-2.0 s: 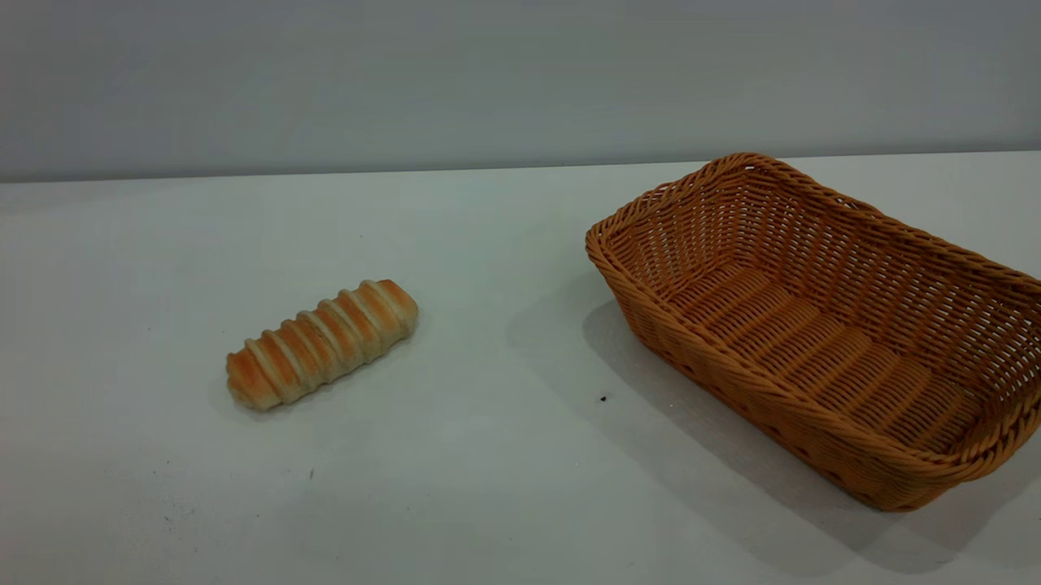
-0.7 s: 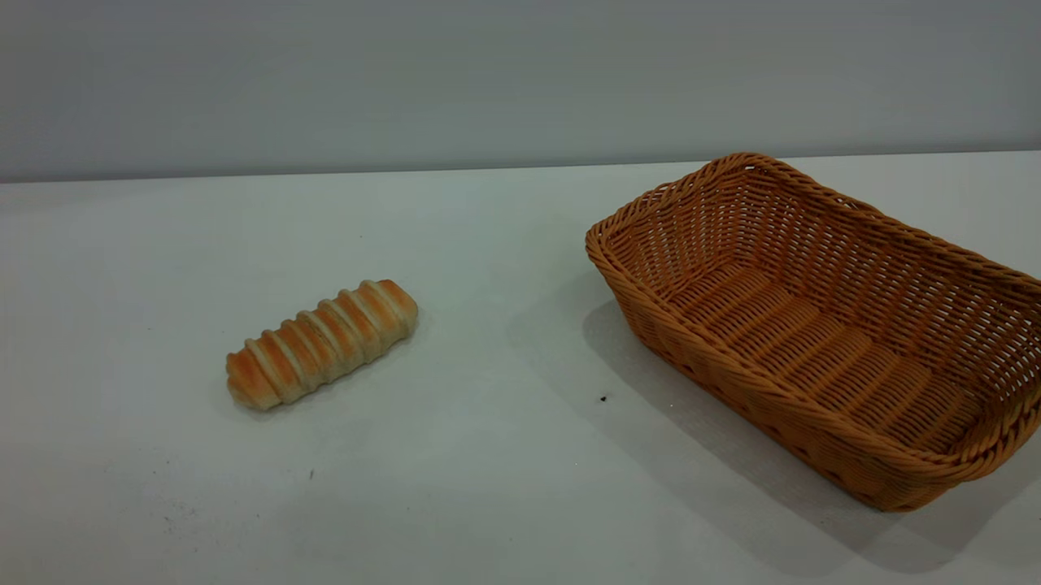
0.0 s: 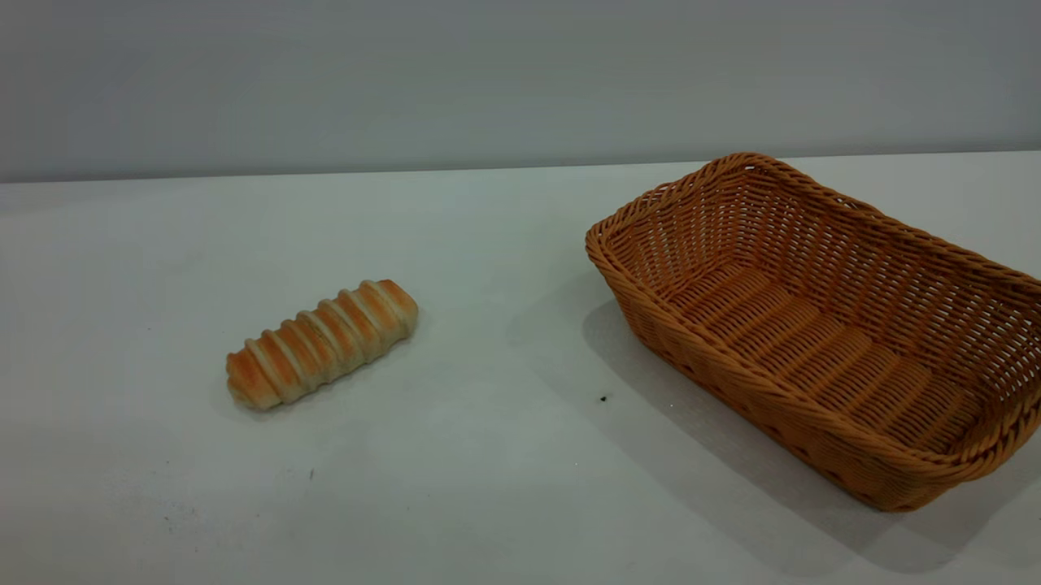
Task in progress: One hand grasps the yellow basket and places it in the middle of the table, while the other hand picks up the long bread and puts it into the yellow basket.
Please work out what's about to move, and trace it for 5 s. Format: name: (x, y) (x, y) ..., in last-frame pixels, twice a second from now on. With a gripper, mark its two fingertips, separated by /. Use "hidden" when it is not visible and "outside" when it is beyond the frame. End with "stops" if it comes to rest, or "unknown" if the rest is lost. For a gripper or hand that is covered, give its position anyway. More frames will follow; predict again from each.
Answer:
woven wicker basket: (830, 328) (830, 328) (830, 328) (830, 328) (830, 328) (830, 328) (821, 328) (784, 330) (715, 334) (637, 333) (591, 336)
robot's right gripper: outside outside outside outside (1030, 303)/outside (977, 378)/outside (956, 434)/(1024, 459) (981, 421)/(997, 426) (907, 373)/(923, 374) (822, 347)/(836, 347) (774, 360)/(797, 360)

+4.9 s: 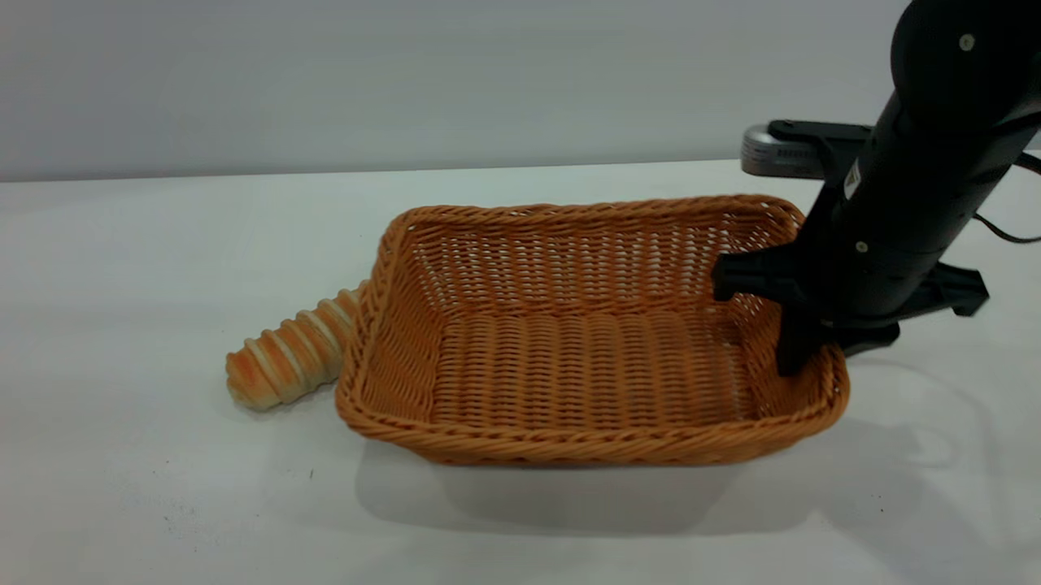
long striped bread: (322, 343) (322, 343) (322, 343) (322, 343) (322, 343) (322, 343) (322, 346) (323, 320) (416, 270) (510, 221) (544, 235)
robot's left gripper: outside outside outside outside/(25, 226) (90, 259)/(150, 286) (196, 300)/(238, 337) (258, 346)/(292, 383) (274, 327)/(278, 333) (242, 155)/(248, 162) (425, 162)/(430, 170) (490, 224)/(509, 257)
robot's right gripper: (788, 361)/(803, 362) (748, 370)/(836, 361) (810, 238)/(886, 212) (882, 56)/(972, 30) outside outside outside outside outside outside outside

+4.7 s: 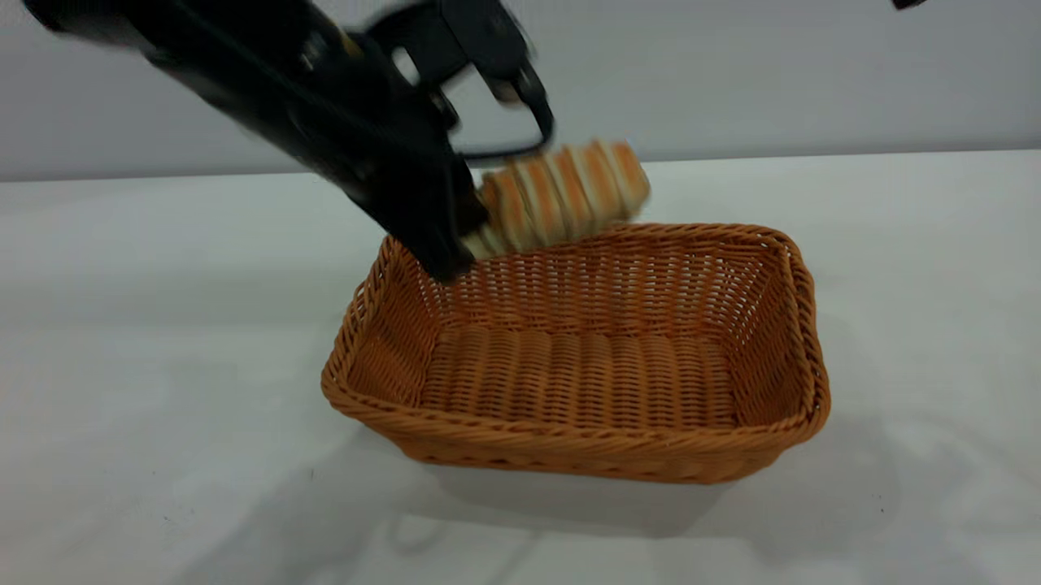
long striped bread: (543, 203) (544, 253) (545, 302) (545, 330) stops
robot's left gripper: (467, 207)/(471, 215) (488, 194)/(524, 250) (350, 129)/(395, 177) outside outside outside outside outside outside outside outside

